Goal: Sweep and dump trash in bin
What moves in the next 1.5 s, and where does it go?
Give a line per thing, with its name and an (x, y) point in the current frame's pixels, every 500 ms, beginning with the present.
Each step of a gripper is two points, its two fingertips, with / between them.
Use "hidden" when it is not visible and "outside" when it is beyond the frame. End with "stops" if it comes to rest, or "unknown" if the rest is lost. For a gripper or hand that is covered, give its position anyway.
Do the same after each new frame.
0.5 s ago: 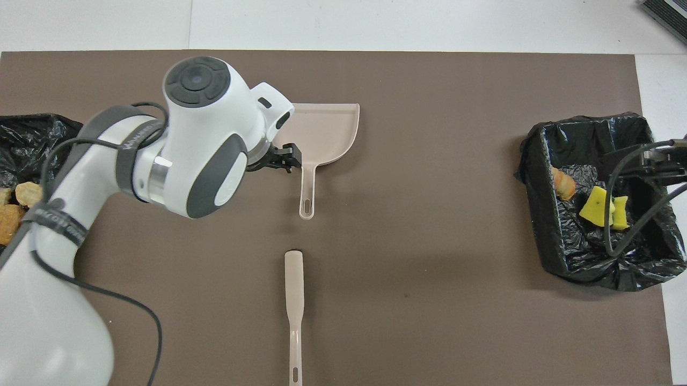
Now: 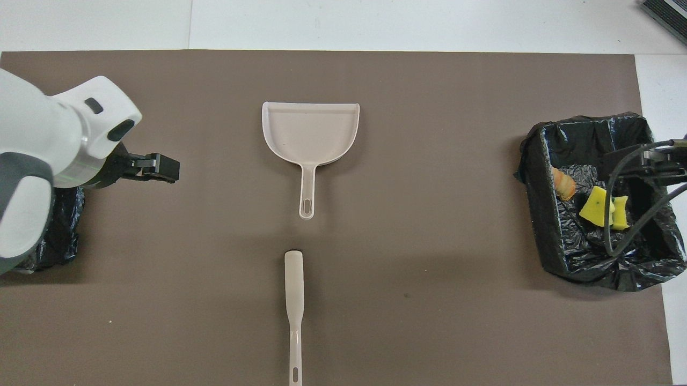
robot's left gripper: (167, 176)/(112, 176) (59, 194)/outside (27, 206)/outside (23, 213)/outside

